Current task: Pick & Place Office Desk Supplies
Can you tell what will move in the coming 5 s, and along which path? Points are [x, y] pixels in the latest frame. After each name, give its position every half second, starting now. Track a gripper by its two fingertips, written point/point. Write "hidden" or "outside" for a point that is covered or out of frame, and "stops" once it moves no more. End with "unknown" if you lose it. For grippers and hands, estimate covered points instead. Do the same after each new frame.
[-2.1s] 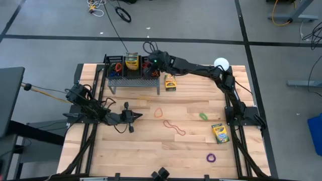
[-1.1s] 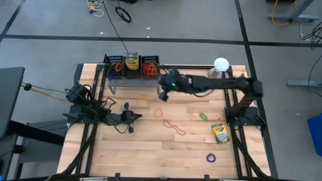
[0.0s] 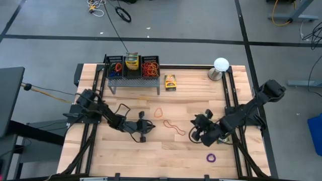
green hair tie: [203, 116] hidden hidden hidden [182, 130] [176, 140] [175, 142] [175, 143] [170, 134] [151, 112] [130, 84]
robot's left gripper: [155, 126]/[155, 127] [158, 128]/[158, 128] [158, 128]/[158, 128] [159, 129]/[159, 130] [167, 131]/[166, 137] [173, 137]/[171, 145] [175, 142]/[173, 147] [175, 141]/[174, 145] [172, 135]/[172, 136] [153, 111]/[153, 112] [126, 79]/[126, 80]
robot's right gripper: [191, 121]/[191, 121] [201, 121]/[203, 119] [201, 119]/[204, 116] [198, 120]/[198, 120] [183, 134]/[183, 133] [178, 143]/[178, 142] [178, 145]/[178, 144] [177, 145]/[177, 144] [178, 147]/[177, 141] [181, 137]/[181, 137] [181, 137]/[181, 136]

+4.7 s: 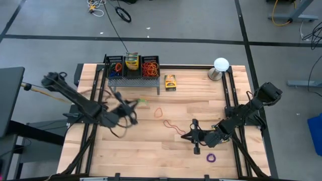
green hair tie: [141, 101] [122, 73] [113, 65] [111, 66] [111, 68] stops
robot's left gripper: [140, 99]/[141, 100] [118, 68]/[119, 69] [109, 63]/[109, 64] [111, 64]/[112, 64] [109, 64]/[112, 66] [107, 62]/[112, 66] [124, 83]/[124, 84] [140, 111]/[140, 111] [150, 125]/[150, 126] [158, 125]/[158, 127] [160, 118]/[161, 121]
robot's right gripper: [181, 137]/[181, 137] [180, 136]/[180, 135] [180, 135]/[180, 135] [180, 135]/[180, 135] [179, 133]/[179, 133] [178, 130]/[178, 130] [178, 130]/[178, 130] [177, 132]/[177, 132] [178, 132]/[178, 132] stops

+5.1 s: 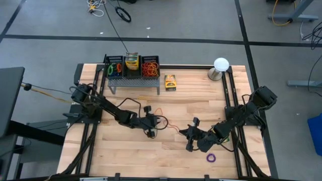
orange rubber band: [158, 113] [158, 113] hidden hidden hidden hidden [151, 66] stops
robot's left gripper: [160, 118]/[161, 121] [160, 113]/[161, 118] [158, 116]/[158, 117] [156, 101]/[156, 102] [152, 69]/[152, 69] [151, 65]/[152, 66] [152, 70]/[154, 75] [154, 120]/[154, 121] [151, 126]/[150, 127] [147, 117]/[147, 118] [146, 117]/[146, 118]
robot's right gripper: [179, 132]/[179, 131] [179, 132]/[179, 131] [179, 132]/[179, 131] [179, 132]/[179, 131] [179, 132]/[179, 131] [179, 132]/[179, 131] [179, 132]/[179, 131] [179, 132]/[179, 131] [177, 130]/[177, 129] [173, 97]/[174, 95] [171, 93]/[172, 90]

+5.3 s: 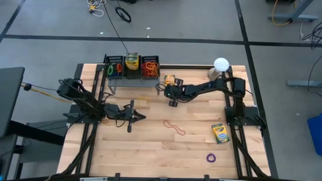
yellow crayon box: [171, 82] [171, 83] [170, 95] [171, 109] [172, 111] hidden [168, 104] [164, 102] [161, 105] [158, 108] [158, 117]
robot's right gripper: [171, 93]/[172, 90] [172, 90]/[172, 90] [173, 100]/[173, 100] [175, 110]/[175, 110] [174, 110]/[174, 110] [172, 108]/[173, 103] [171, 107]/[174, 98] [166, 108]/[173, 102] [165, 101]/[173, 95] [159, 114]/[165, 105] [160, 125]/[162, 115]

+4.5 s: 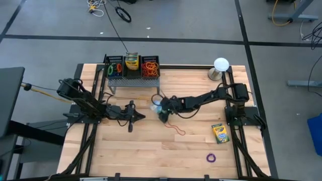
yellow crayon box: [158, 108] [158, 117] [158, 119] [159, 118] [161, 119] [160, 119] [159, 119] [158, 120] [155, 121] [152, 120] [153, 118]
robot's left gripper: [146, 117]/[146, 117] [145, 116]/[144, 120] [150, 115]/[150, 122] [151, 119]/[151, 119] [148, 113]/[148, 115] [149, 112]/[149, 117] [151, 115]/[151, 118] [150, 118]/[150, 118] [150, 116]/[150, 116] [152, 116]/[152, 116] [152, 108]/[152, 108]
robot's right gripper: [159, 114]/[165, 105] [160, 125]/[162, 115] [158, 125]/[161, 115] [159, 126]/[161, 116] [173, 121]/[173, 121] [170, 120]/[170, 119] [169, 119]/[169, 119] [168, 119]/[168, 119] [168, 118]/[169, 116] [161, 126]/[165, 117] [158, 124]/[163, 115]

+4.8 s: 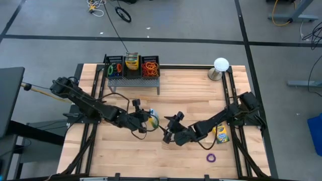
yellow crayon box: [153, 119] [153, 117] [152, 115] [151, 114] [148, 116] [142, 116] [140, 115] [141, 115] [142, 115] [142, 115] hidden
robot's left gripper: [152, 112]/[152, 112] [152, 106]/[152, 106] [152, 106]/[152, 107] [152, 109]/[152, 109] [144, 108]/[145, 114] [134, 115]/[134, 121] [133, 114]/[133, 119] [135, 112]/[135, 117] [133, 107]/[133, 114] [141, 107]/[141, 116] [144, 108]/[143, 118]
robot's right gripper: [159, 126]/[164, 117] [154, 122]/[160, 114] [149, 115]/[156, 108] [151, 115]/[155, 111] [150, 119]/[152, 115] [141, 117]/[142, 113] [141, 116]/[142, 112] [142, 119]/[143, 113] [142, 120]/[144, 111] [158, 123]/[159, 118] [169, 126]/[169, 125]

